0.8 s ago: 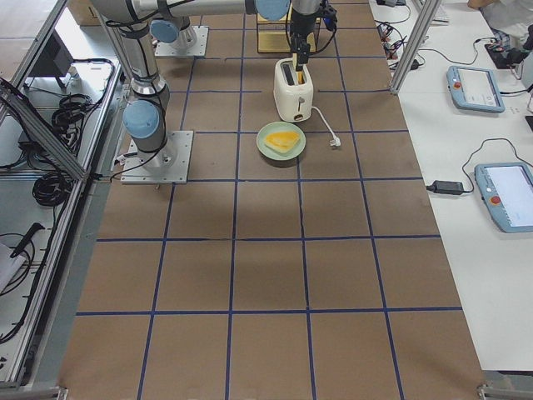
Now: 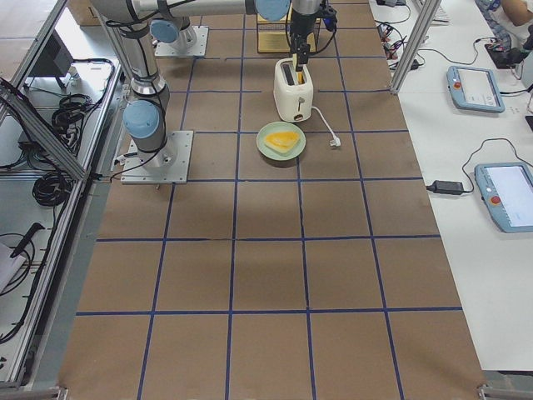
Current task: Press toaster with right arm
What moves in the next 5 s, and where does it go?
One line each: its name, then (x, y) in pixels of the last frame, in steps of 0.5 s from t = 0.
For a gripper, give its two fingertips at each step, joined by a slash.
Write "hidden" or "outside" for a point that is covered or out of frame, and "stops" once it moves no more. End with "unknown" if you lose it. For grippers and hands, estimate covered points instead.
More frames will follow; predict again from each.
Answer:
black robot gripper: (298, 71)/(301, 71) (298, 71)/(301, 71) (299, 71)/(301, 71) (303, 71)/(306, 71) (306, 76)/(308, 76) (306, 85)/(308, 85) (306, 94)/(308, 94) (306, 100)/(308, 100) (305, 102)/(308, 102) (303, 105)/(306, 105) (301, 108)/(303, 108)

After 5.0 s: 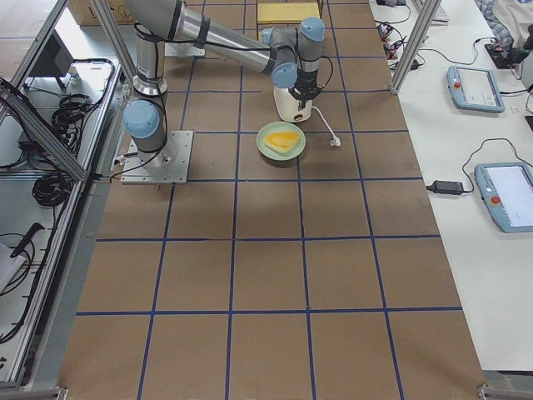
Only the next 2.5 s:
black robot gripper: (301, 108)/(303, 108) (301, 110)/(303, 110) (301, 111)/(303, 111) (300, 111)/(303, 111) (301, 103)/(304, 103) (304, 85)/(307, 85)

